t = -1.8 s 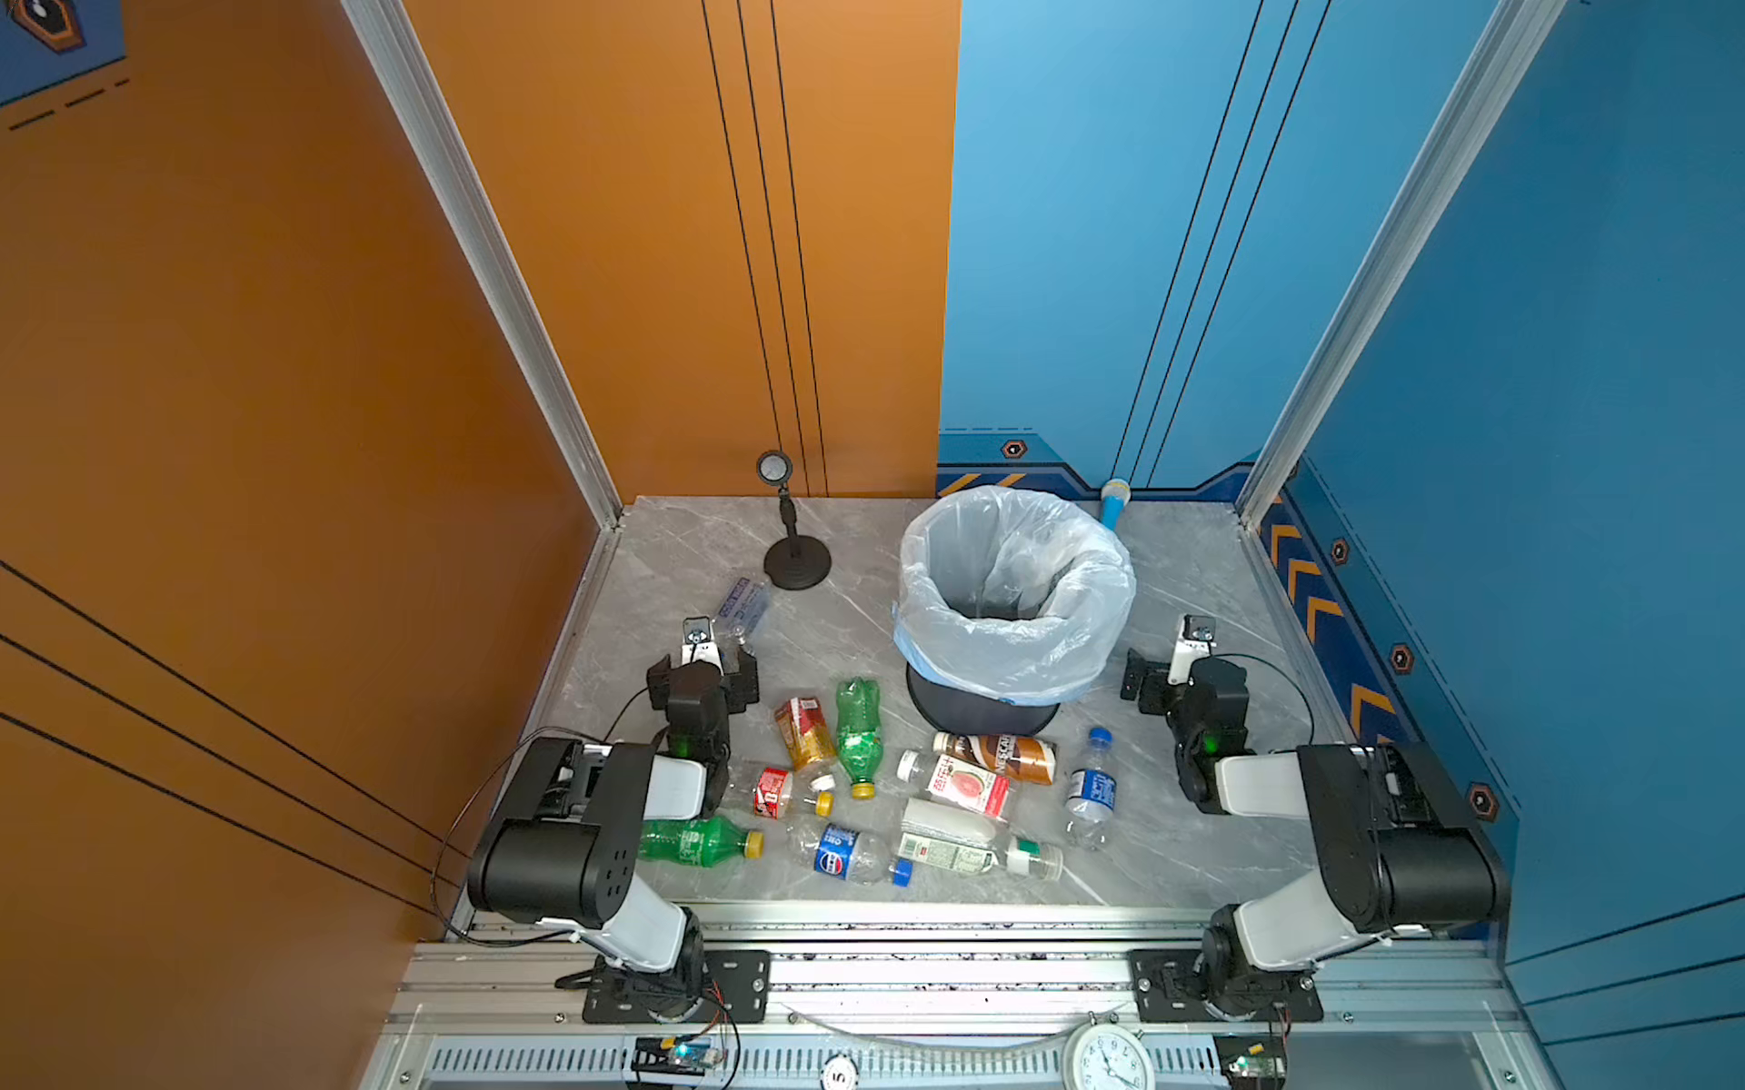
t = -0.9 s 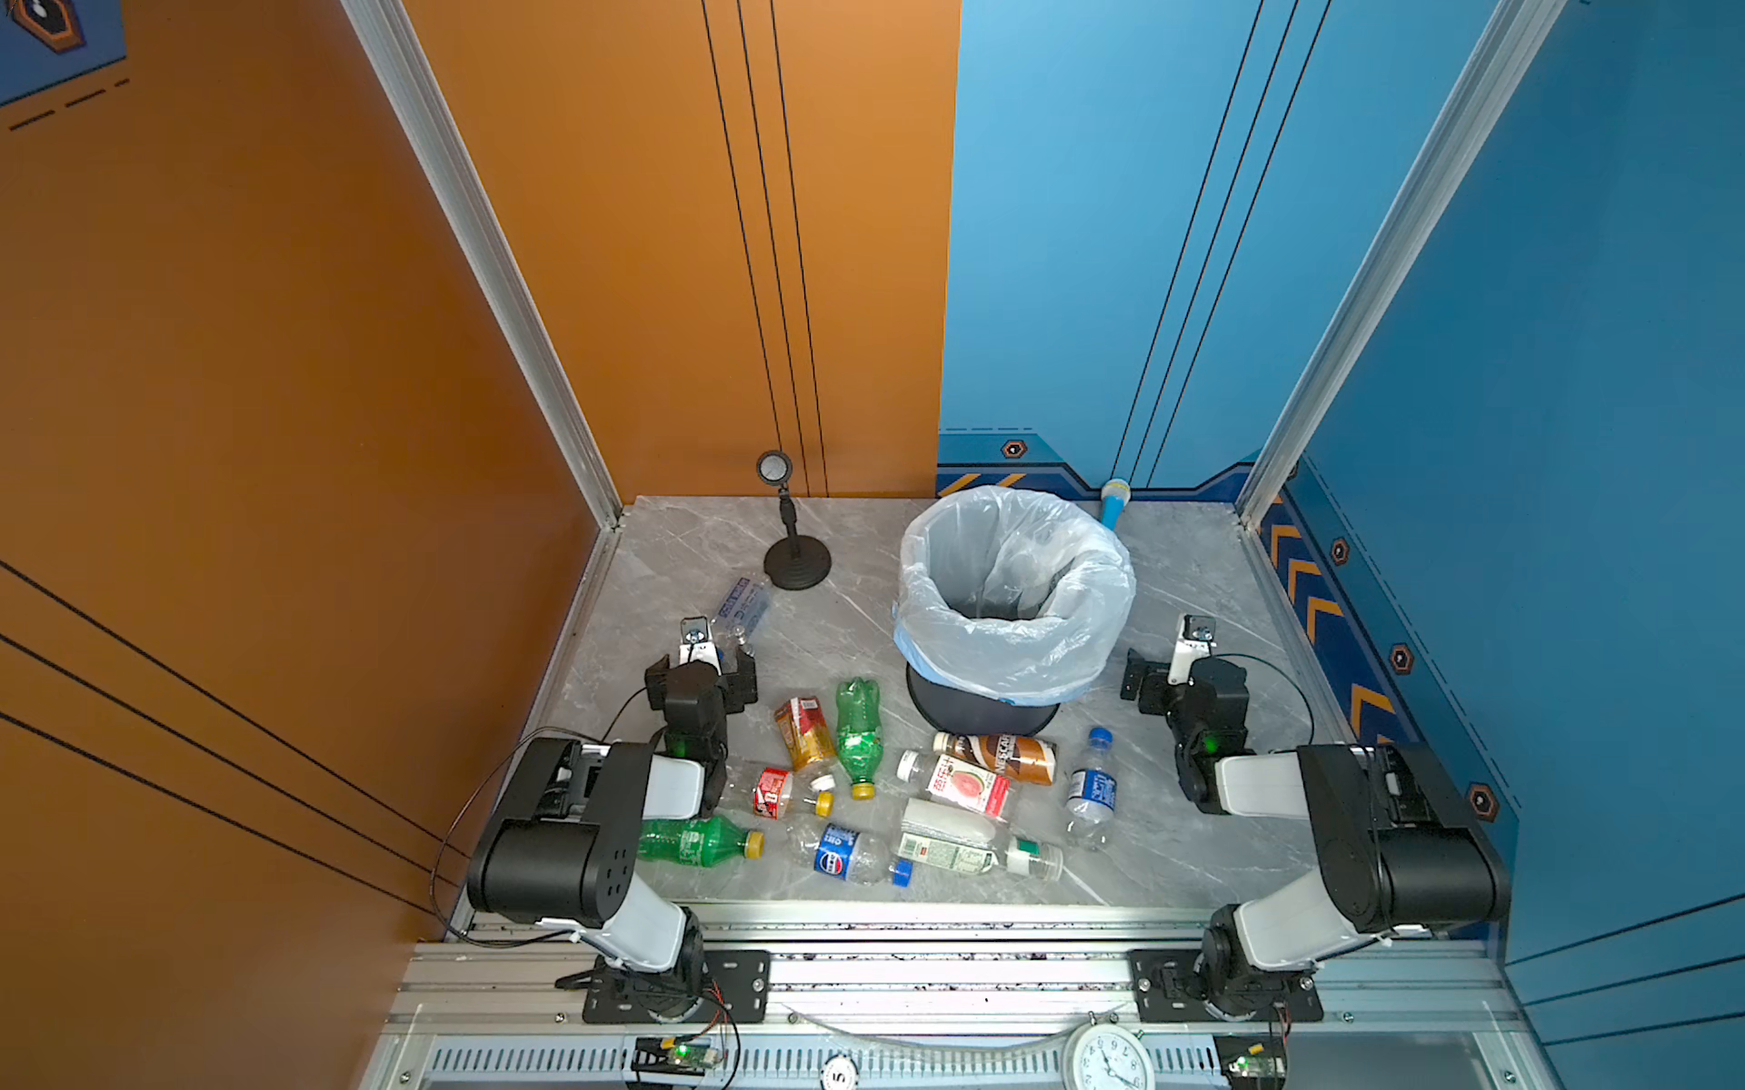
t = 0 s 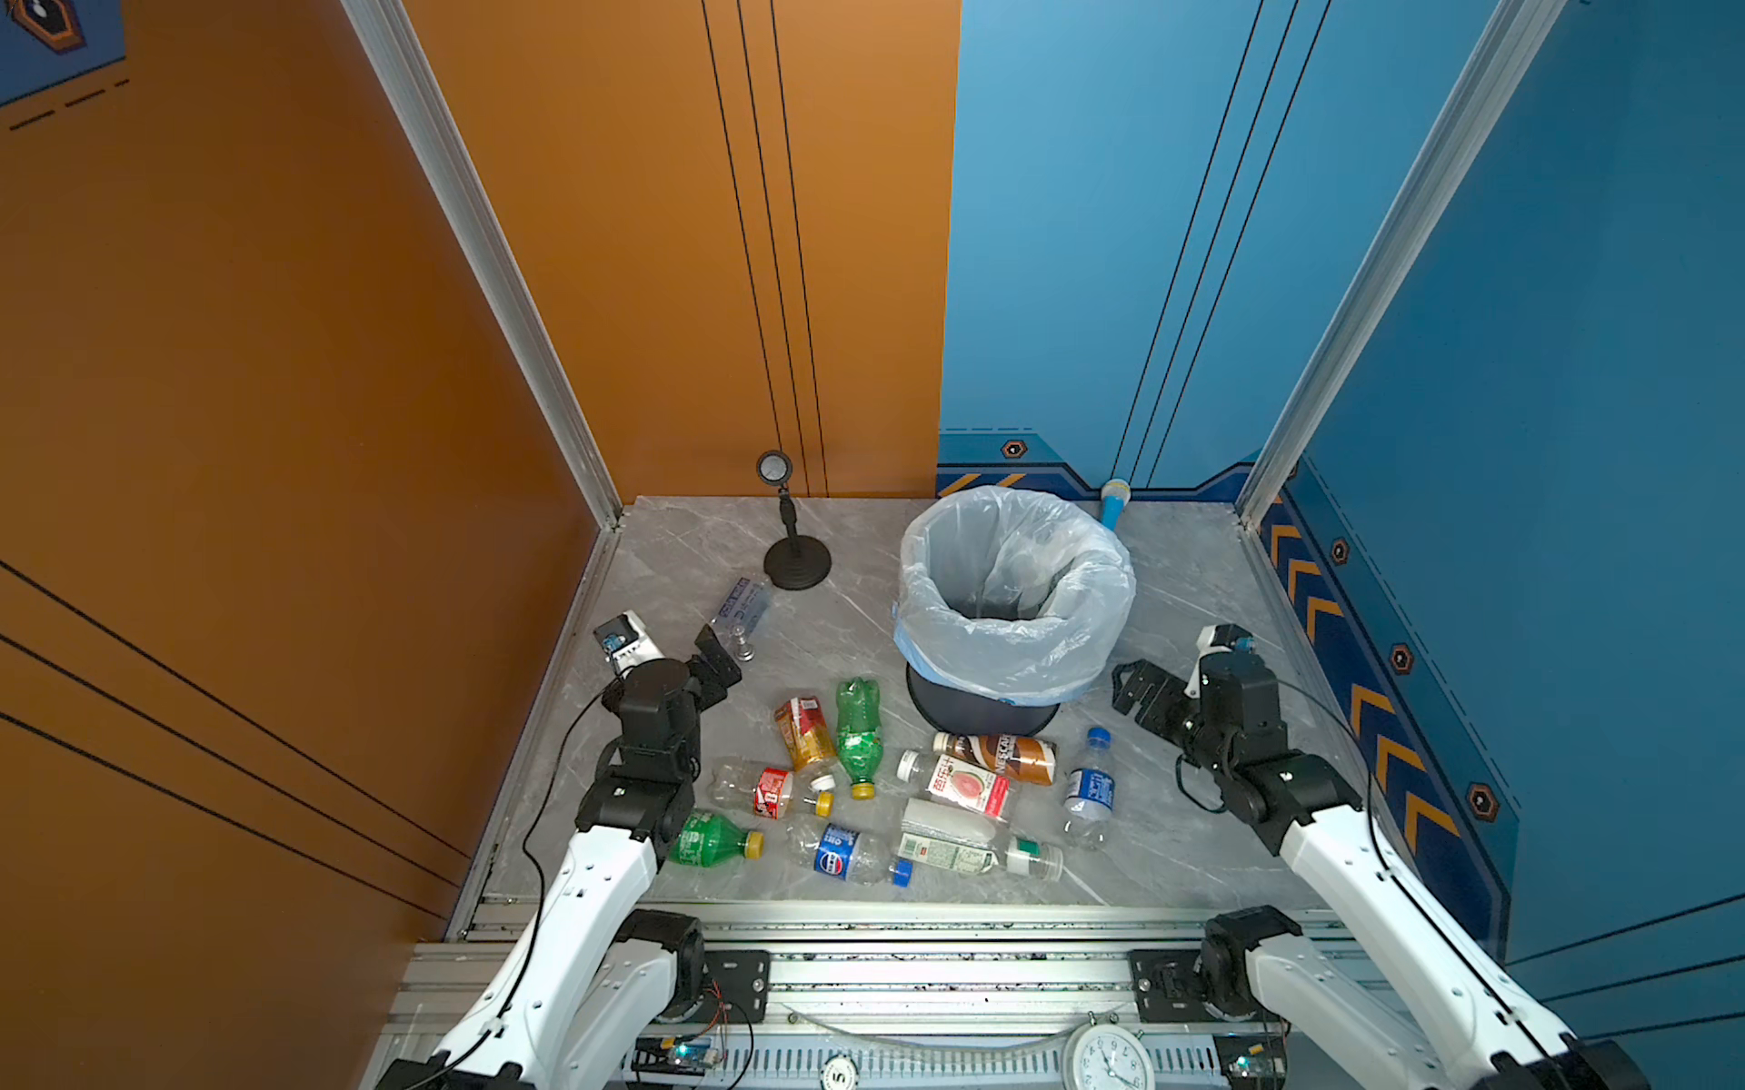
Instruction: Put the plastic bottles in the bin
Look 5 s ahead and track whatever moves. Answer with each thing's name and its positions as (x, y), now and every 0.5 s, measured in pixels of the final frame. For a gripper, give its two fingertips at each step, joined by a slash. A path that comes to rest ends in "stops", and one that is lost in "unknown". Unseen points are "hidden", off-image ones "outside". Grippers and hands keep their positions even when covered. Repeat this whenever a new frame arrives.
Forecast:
water bottle with blue label and cap: (1091, 788) (1091, 788) (1108, 786) (1163, 657) (1131, 528) (1011, 541) (998, 591) hidden hidden hidden hidden
robot's left gripper: (642, 665)/(708, 629) (644, 682)/(706, 644) (636, 687)/(695, 645) (631, 694)/(689, 649) (630, 705)/(687, 659) (623, 711)/(681, 664) (625, 713)/(682, 666) (641, 713)/(697, 668) (662, 636)/(725, 609) (712, 603)/(771, 601) (703, 613)/(760, 616)
robot's right gripper: (1117, 671)/(1176, 703) (1077, 763)/(1134, 789) (1084, 774)/(1121, 793) (1181, 662)/(1216, 689) (1077, 483)/(1118, 497) (997, 501)/(1038, 507) (1056, 501)/(1128, 517) (1170, 609)/(1234, 648) (1151, 614)/(1214, 652) (1168, 609)/(1229, 650) (1182, 607)/(1242, 650)

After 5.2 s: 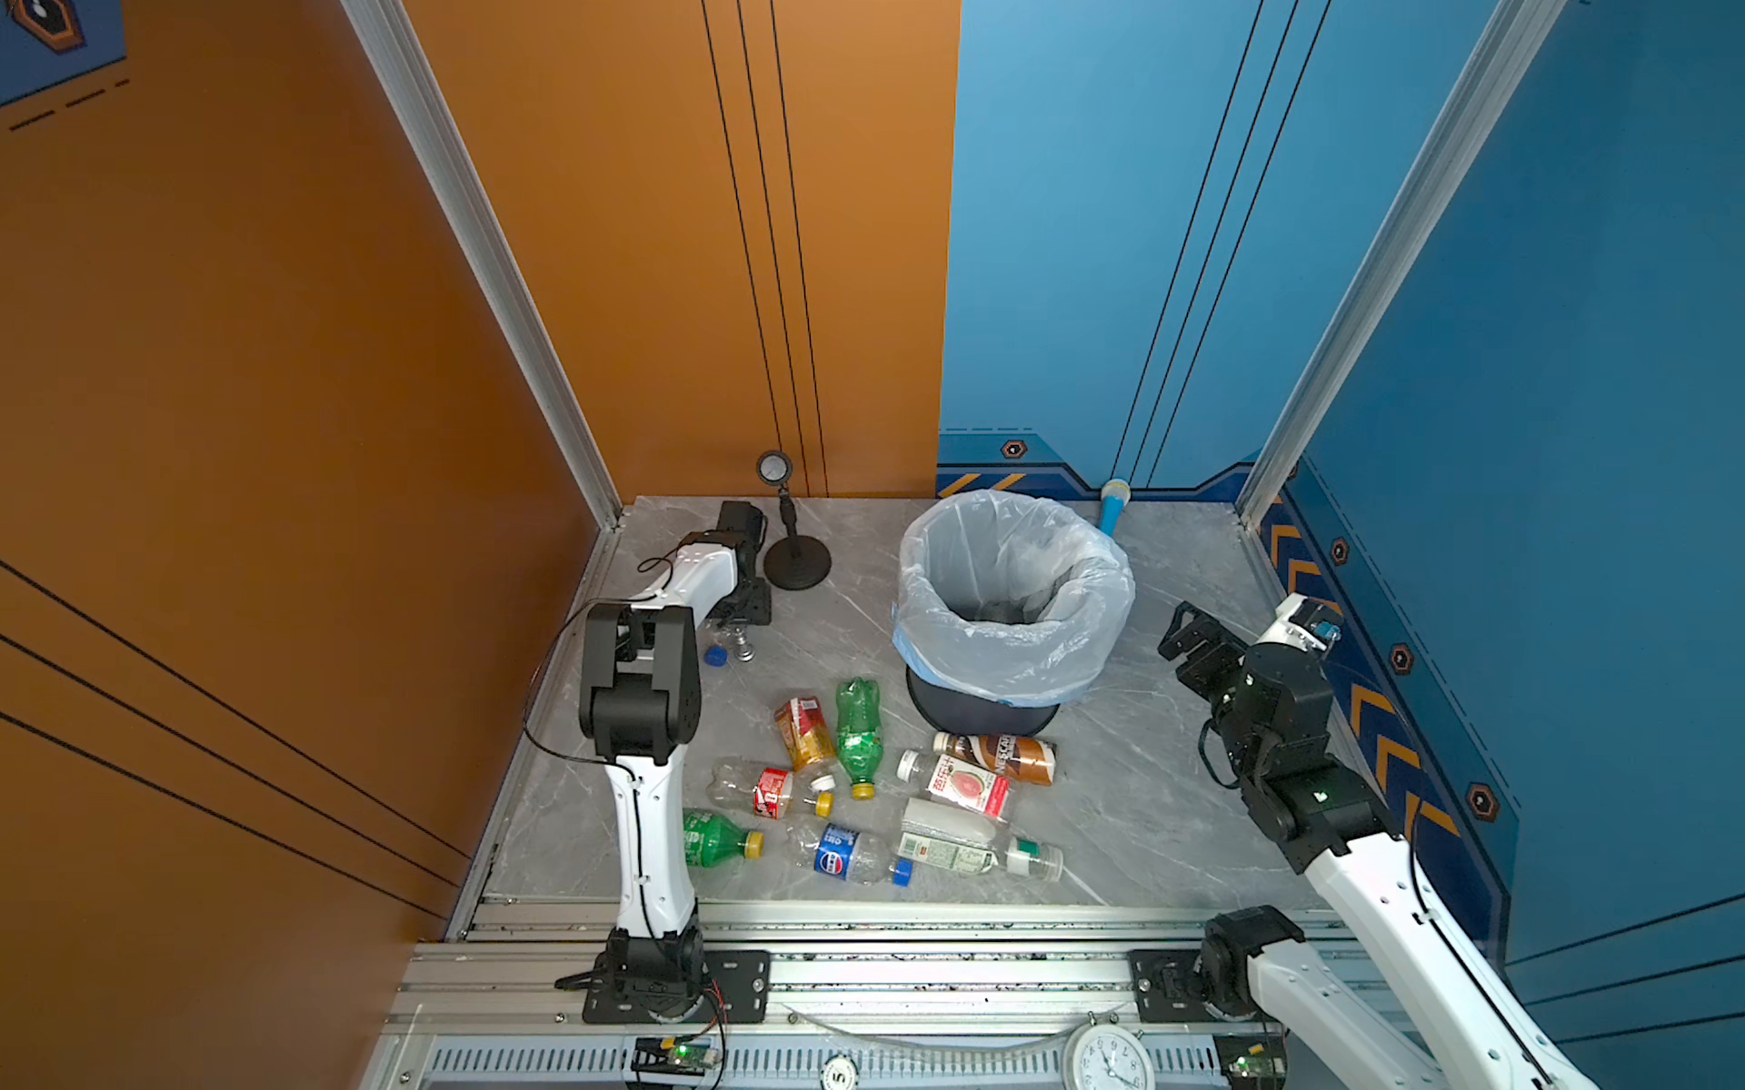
clear bottle with pale label and blue cap: (731, 616) (715, 600) (706, 616) (782, 589) (984, 510) (979, 573) (976, 610) stops
robot's left gripper: (701, 614)/(751, 615) (700, 610)/(732, 611) (683, 611)/(719, 600) (762, 580)/(796, 572) (970, 505)/(1005, 512) (963, 513)/(1031, 527) (804, 556)/(883, 558) (763, 641)/(836, 625) (741, 660)/(811, 639) (719, 676)/(788, 649) (703, 680)/(771, 650)
robot's right gripper: (1183, 607)/(1242, 650) (1182, 606)/(1241, 650) (1171, 608)/(1230, 651) (1163, 608)/(1220, 651) (1174, 612)/(1229, 656) (1176, 614)/(1231, 658) (1162, 619)/(1221, 658) (1042, 712)/(1104, 698) (956, 857)/(1007, 797) (940, 872)/(986, 807) (934, 855)/(972, 796)

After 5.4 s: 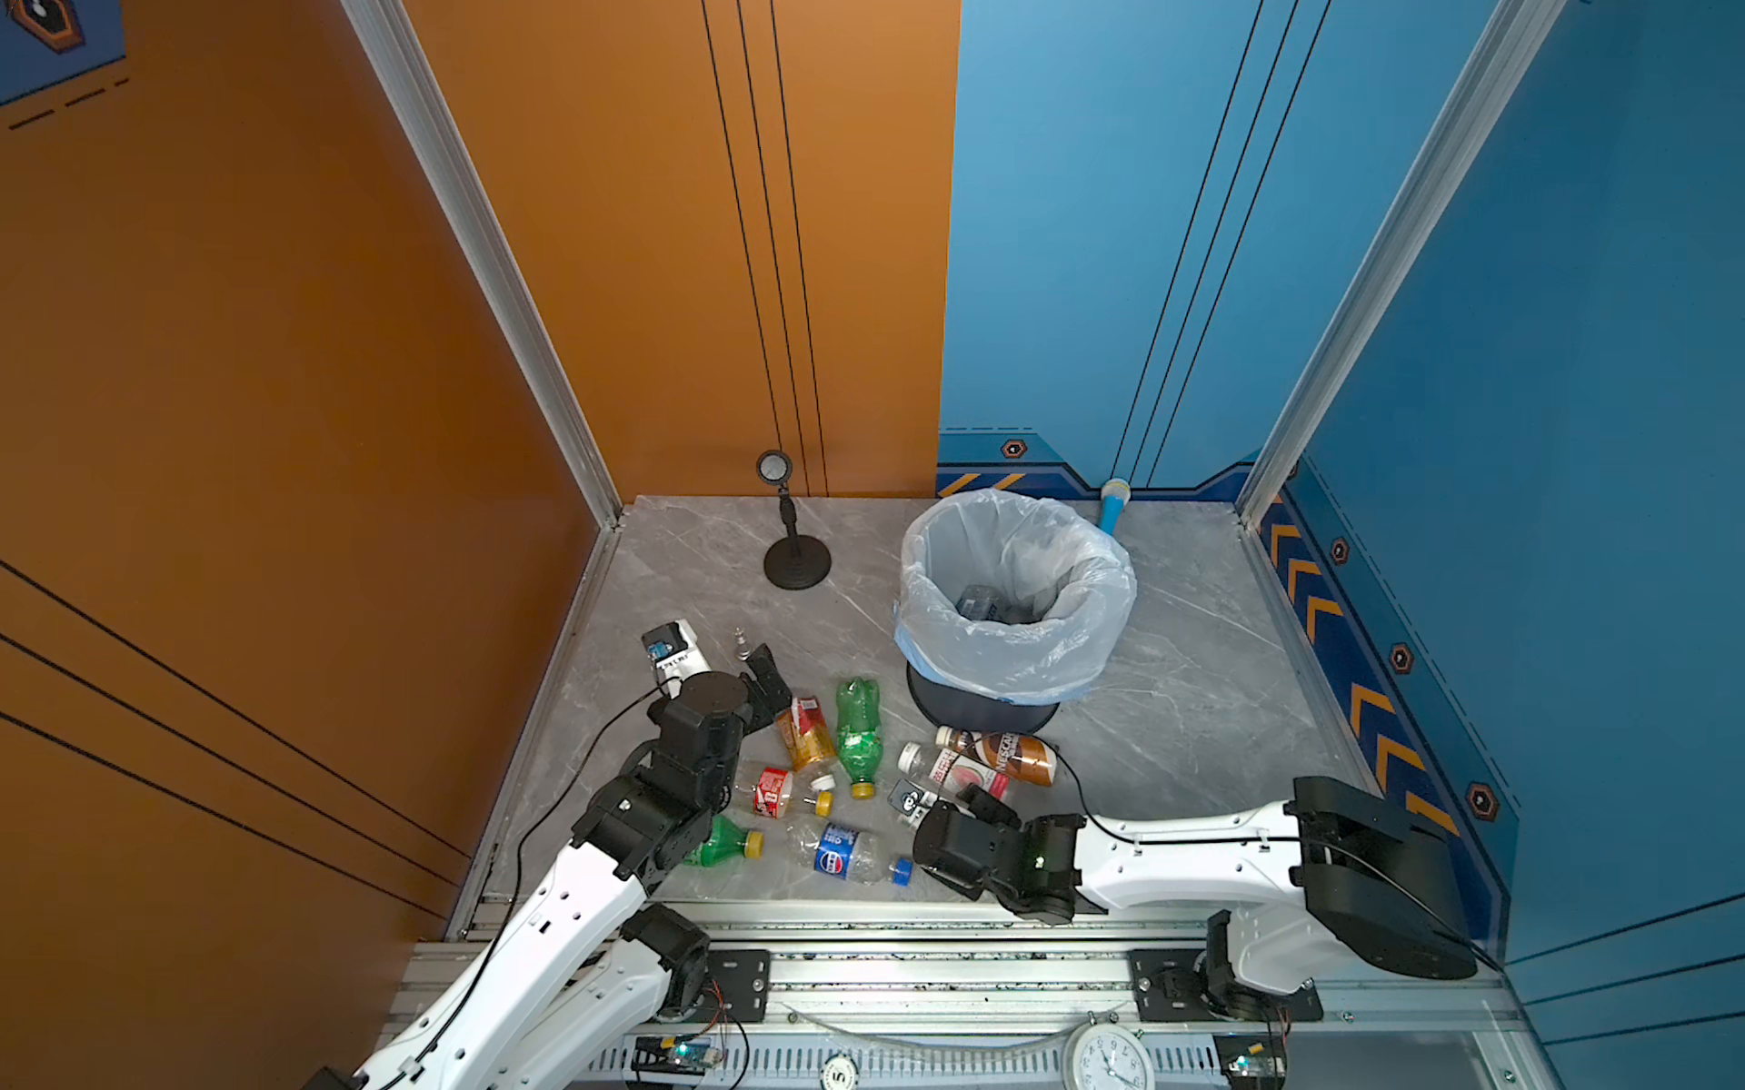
large clear bottle with white and green label: (960, 831) (970, 696) (980, 561) (986, 552) (991, 575) (997, 598) stops
robot's left gripper: (697, 681)/(766, 650) (696, 682)/(763, 649) (693, 691)/(759, 656) (695, 696)/(759, 660) (698, 698)/(761, 662) (715, 725)/(776, 685) (760, 818)/(823, 782) (780, 867)/(842, 830) (810, 872)/(863, 834) (826, 857)/(862, 828) (826, 808)/(871, 775)
robot's right gripper: (933, 844)/(961, 799) (926, 765)/(962, 725) (940, 569)/(987, 537) (978, 484)/(1023, 468) (998, 500)/(1075, 478) (1061, 619)/(1135, 613) (1052, 611)/(1126, 606) (1054, 610)/(1128, 606) (1058, 608)/(1131, 605) stops

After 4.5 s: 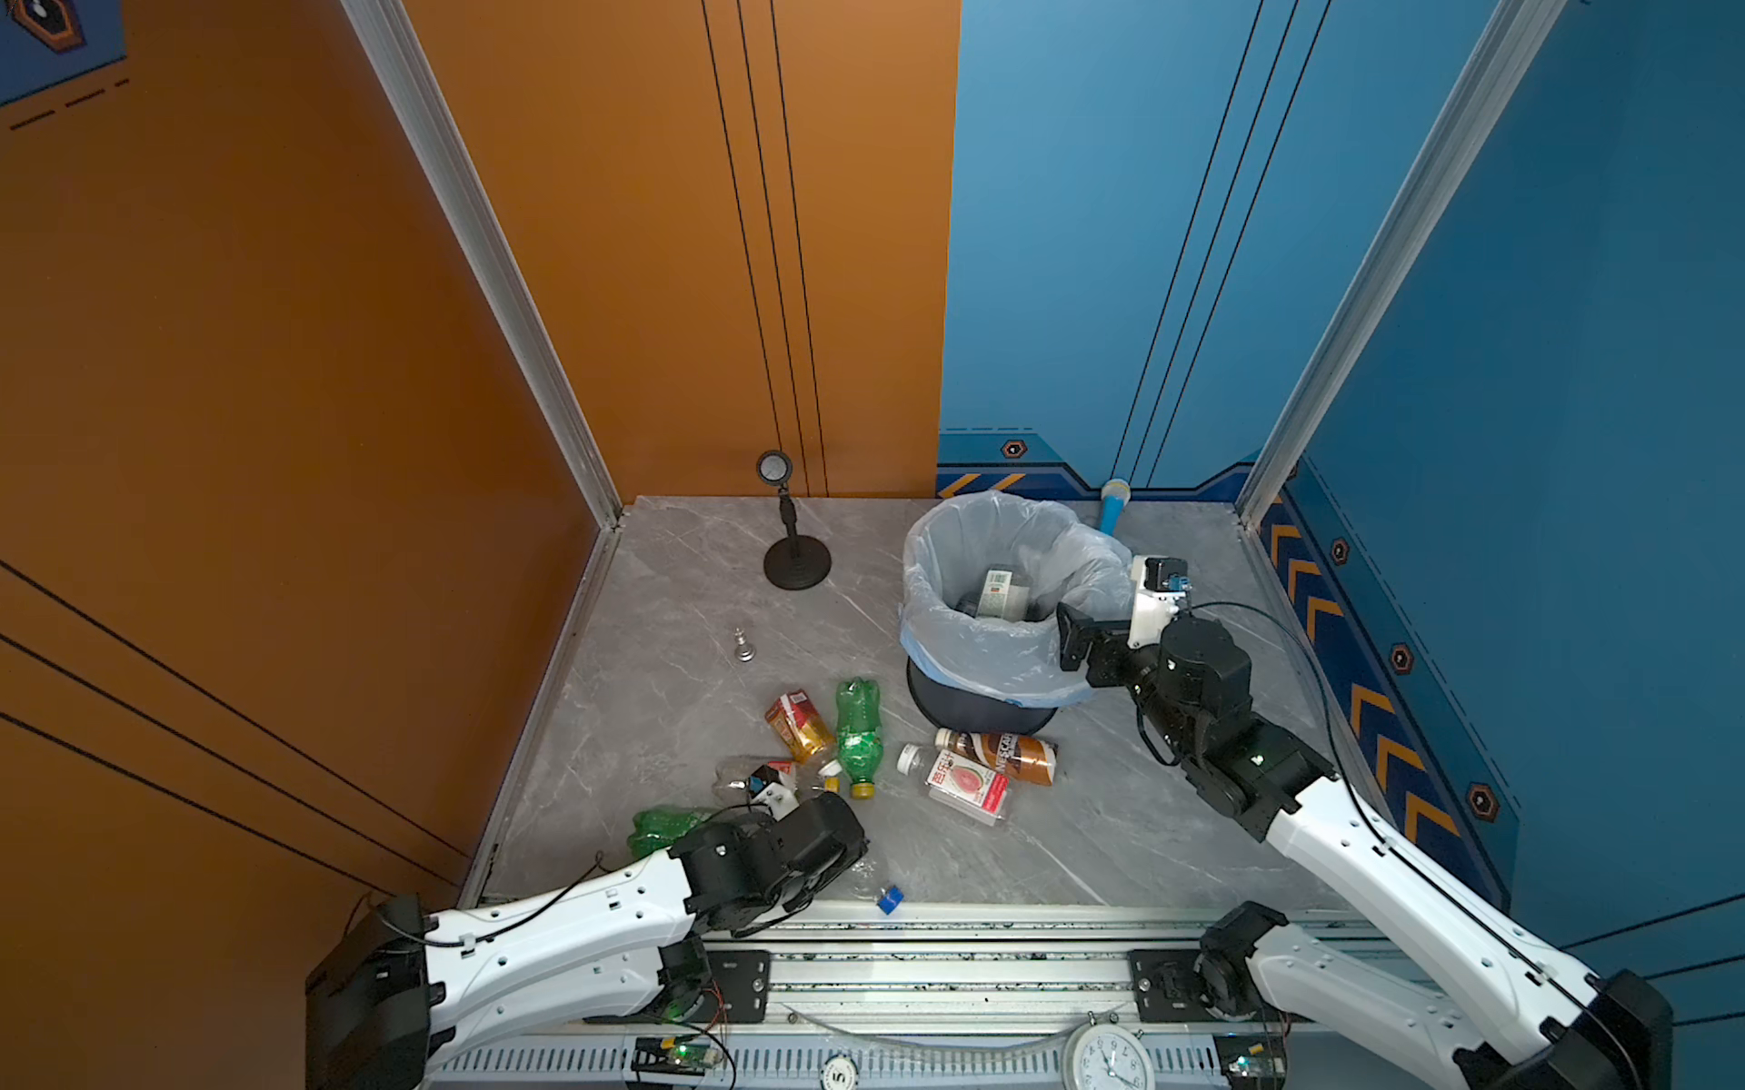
Pepsi bottle with blue label: (853, 861) (870, 856) (870, 858) (870, 860) (865, 807) (888, 610) (993, 519) (1002, 585) (980, 609) stops
robot's left gripper: (825, 860)/(862, 830) (826, 805)/(869, 773) (831, 845)/(883, 815) (845, 853)/(884, 832) (850, 790)/(882, 774) (867, 592)/(901, 586) (995, 488)/(1030, 492) (985, 490)/(1056, 501) (817, 609)/(891, 607) (770, 660)/(841, 643) (746, 669)/(815, 645)
robot's right gripper: (1061, 607)/(1135, 604) (1068, 603)/(1143, 601) (1075, 601)/(1150, 599) (1078, 600)/(1153, 599) (1078, 599)/(1153, 599) (1101, 600)/(1177, 603) (1130, 623)/(1205, 628) (1128, 629)/(1203, 634) (1099, 641)/(1171, 642) (987, 712)/(1053, 675) (933, 802)/(986, 752)

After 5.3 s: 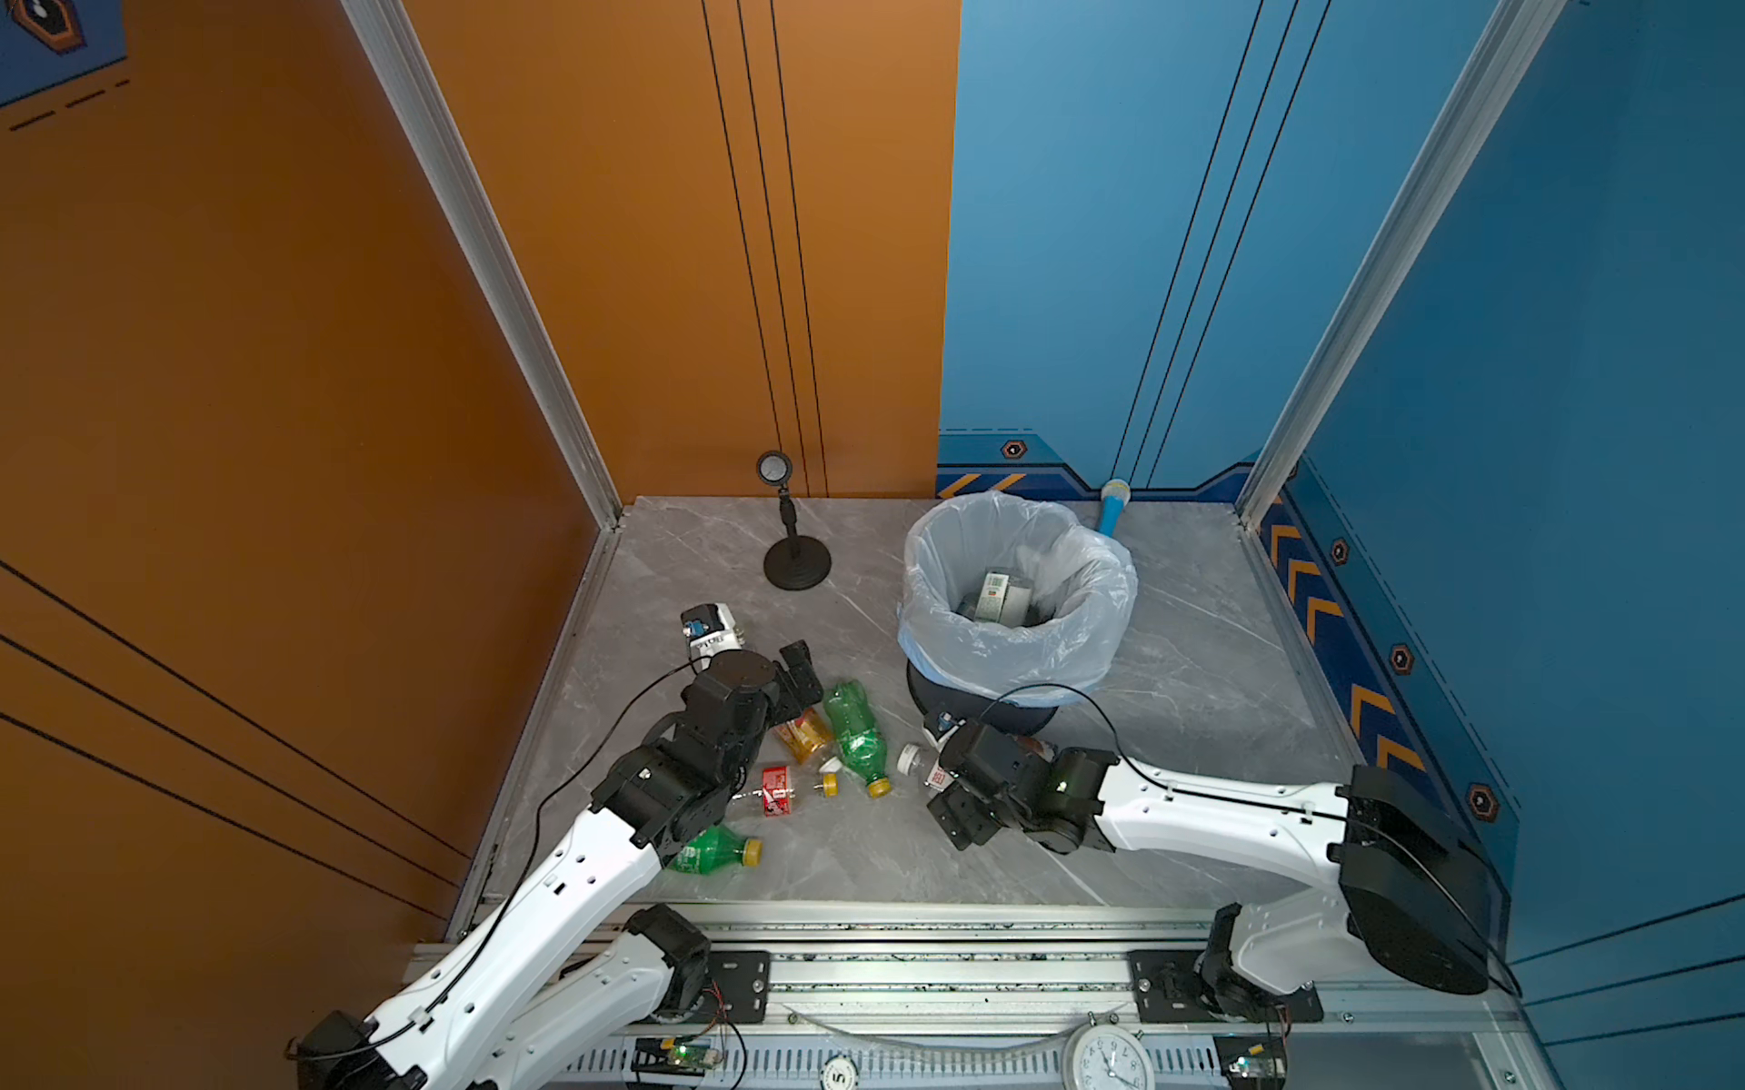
pink-label bottle with white cap: (957, 782) (956, 782) (954, 782) (954, 684) (992, 546) (1003, 555) (982, 601) stops
robot's left gripper: (736, 672)/(804, 646) (730, 679)/(797, 652) (718, 686)/(784, 655) (710, 700)/(773, 664) (708, 705)/(771, 668) (706, 712)/(768, 674) (711, 717)/(772, 679) (731, 731)/(786, 696) (762, 737)/(813, 705) (789, 729)/(824, 702) (799, 706)/(829, 682)
robot's right gripper: (937, 807)/(986, 763) (936, 812)/(981, 771) (933, 807)/(965, 776) (915, 742)/(951, 704) (995, 529)/(1042, 514) (961, 524)/(1008, 510) (1059, 541)/(1133, 530) (1101, 622)/(1173, 627) (1103, 620)/(1175, 627) (1111, 620)/(1183, 629) (1119, 619)/(1191, 629)

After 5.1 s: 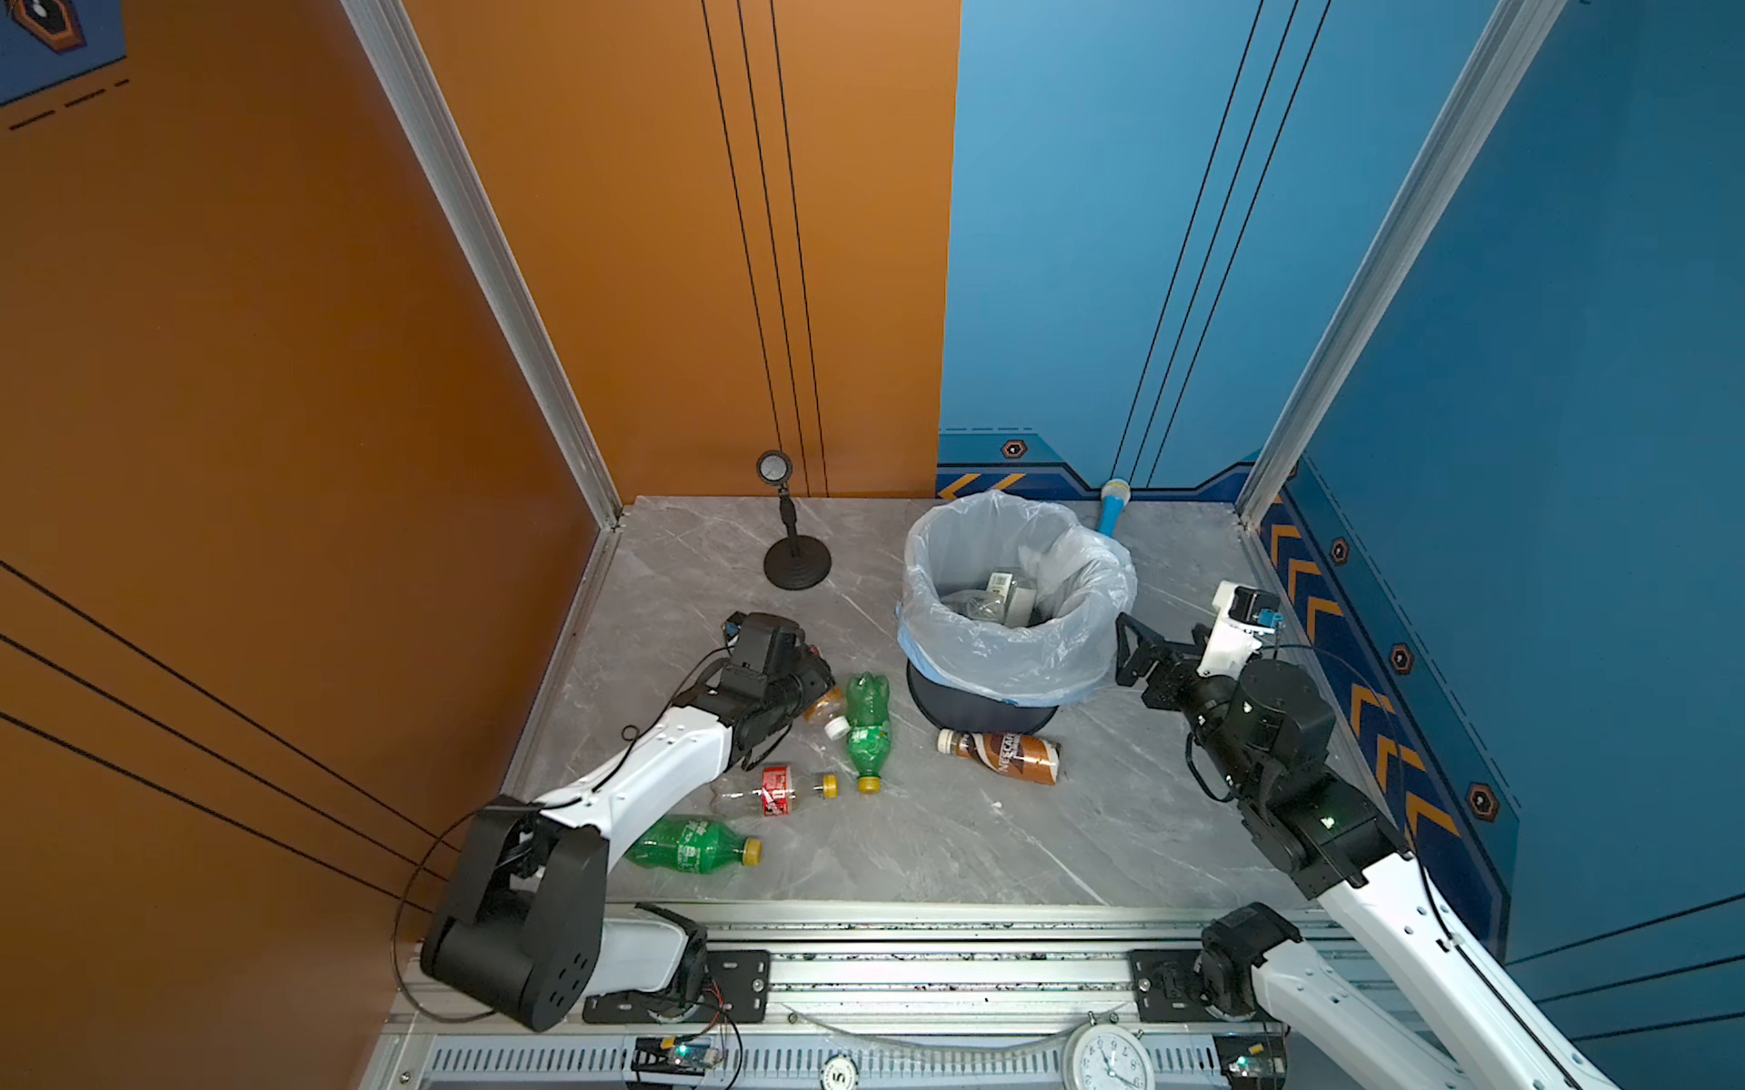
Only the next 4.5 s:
tea bottle with red and gold label: (815, 692) (875, 590) (936, 542) (1000, 576) (1037, 601) (1031, 610) stops
brown coffee bottle: (1001, 752) (1001, 752) (1001, 752) (1001, 752) (1001, 752) (1001, 752) (1001, 752) (995, 752) (979, 754) (966, 759)
robot's left gripper: (797, 690)/(827, 666) (807, 568)/(840, 554) (962, 487)/(1000, 484) (1016, 505)/(1056, 505) (970, 498)/(1039, 503) (787, 664)/(854, 653) (756, 676)/(820, 654) (744, 687)/(806, 661) stops
robot's right gripper: (1121, 618)/(1193, 628) (1120, 621)/(1190, 633) (1126, 622)/(1196, 635) (1133, 622)/(1202, 635) (1128, 624)/(1196, 636) (1108, 648)/(1175, 657) (1036, 764)/(1099, 754) (1011, 772)/(1074, 749) (967, 802)/(1026, 770) (964, 786)/(1023, 753)

